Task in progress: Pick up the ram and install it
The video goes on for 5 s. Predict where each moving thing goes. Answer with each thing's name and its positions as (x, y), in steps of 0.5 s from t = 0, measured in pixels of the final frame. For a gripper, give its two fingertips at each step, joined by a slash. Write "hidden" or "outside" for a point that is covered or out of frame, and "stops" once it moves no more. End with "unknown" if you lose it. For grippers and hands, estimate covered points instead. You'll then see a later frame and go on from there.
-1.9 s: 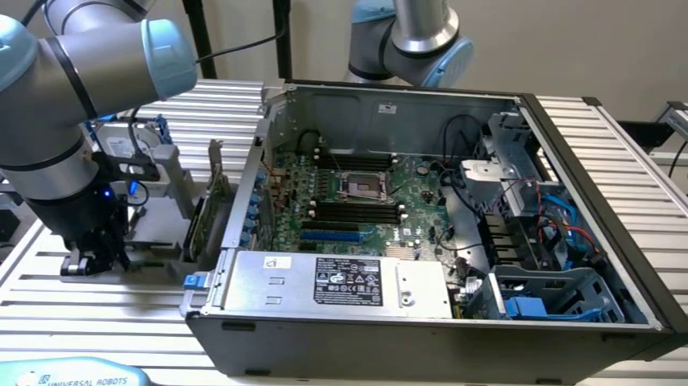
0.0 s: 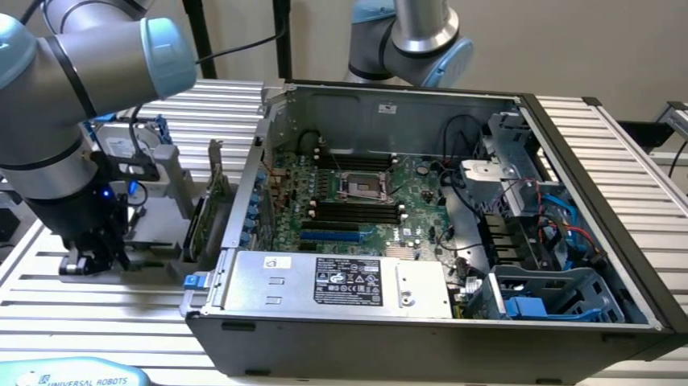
green RAM stick: (120, 264) (119, 262) (117, 261) (115, 258) (112, 255) (109, 251) (106, 248) (101, 242) (95, 234) (91, 227) (88, 219)
gripper: (119, 266)/(118, 269) (118, 265)/(117, 268) (117, 263)/(116, 265) (115, 261)/(114, 263) (114, 258)/(112, 261) (111, 255)/(110, 257) (108, 249)/(106, 252) (103, 242)/(102, 245) (98, 234)/(97, 237) (94, 226)/(92, 228) (90, 217)/(89, 219)

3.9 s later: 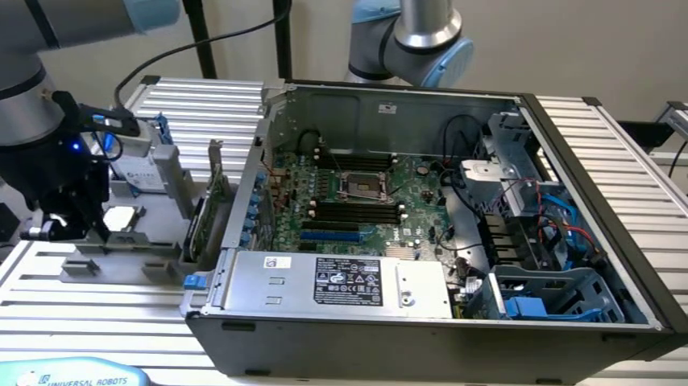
green RAM stick: (96, 236) (92, 229) (89, 220) (87, 211) (89, 203) (96, 195) (105, 188) (118, 180) (130, 173) (148, 166) (167, 159)
gripper: (99, 236)/(98, 238) (94, 228)/(93, 230) (91, 218)/(89, 221) (90, 209)/(89, 212) (94, 200)/(93, 203) (103, 193)/(101, 195) (115, 185)/(113, 188) (128, 177)/(126, 180) (142, 170)/(141, 172) (159, 162)/(158, 164) (180, 156)/(178, 158)

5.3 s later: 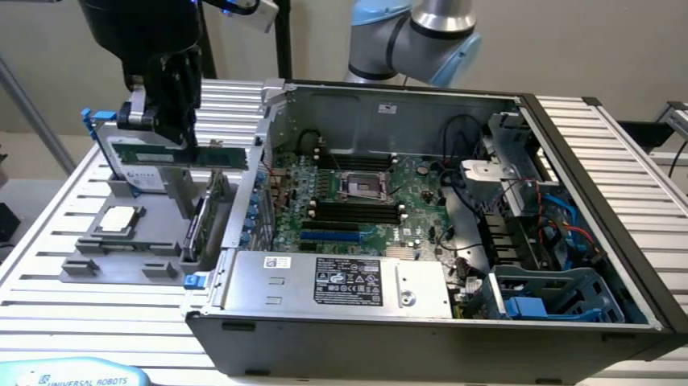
green RAM stick: (179, 155) (203, 150) (226, 146) (249, 143) (271, 142) (289, 140) (305, 136) (319, 127) (326, 119) (334, 117) (342, 118)
gripper: (193, 153)/(192, 155) (216, 148)/(215, 150) (239, 143)/(238, 146) (261, 141)/(260, 144) (282, 141)/(282, 143) (302, 138)/(302, 141) (316, 132)/(316, 135) (326, 126)/(326, 128) (333, 118)/(333, 120) (340, 114)/(340, 116) (348, 118)/(348, 120)

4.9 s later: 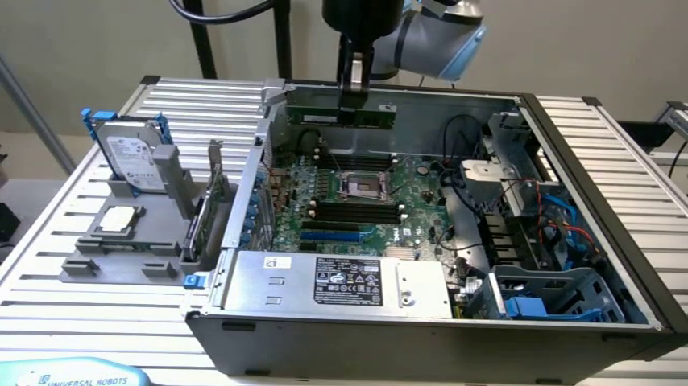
green RAM stick: (341, 117) (347, 122) (354, 127) (354, 127) (355, 127) (355, 127) (356, 129) (357, 131) (358, 135) (359, 141) (360, 146)
gripper: (346, 117)/(346, 119) (353, 122)/(353, 124) (359, 126)/(359, 128) (360, 127)/(360, 129) (360, 127)/(360, 129) (360, 127)/(360, 129) (360, 127)/(360, 129) (360, 130)/(360, 132) (361, 135)/(361, 137) (362, 141)/(362, 143) (364, 147)/(364, 149)

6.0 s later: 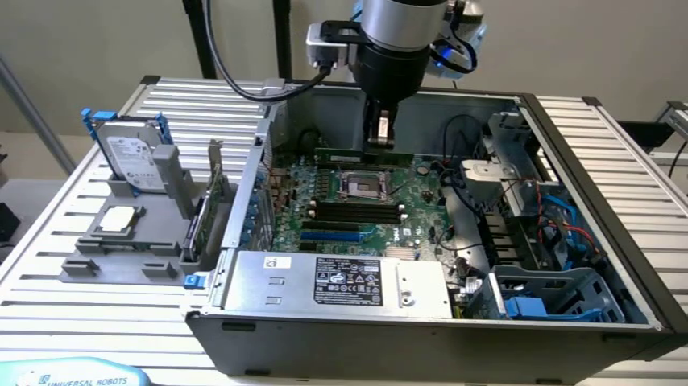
green RAM stick: (363, 158) (364, 162) (364, 167) (364, 173) (364, 178) (363, 183) (362, 187) (362, 191) (361, 195) (360, 199) (360, 201)
gripper: (368, 158)/(368, 160) (368, 164)/(369, 166) (368, 169)/(368, 171) (368, 174)/(368, 175) (367, 178)/(367, 180) (366, 183)/(367, 184) (366, 187)/(366, 189) (366, 191)/(366, 193) (366, 195)/(366, 197) (365, 199)/(365, 201) (364, 201)/(364, 203)

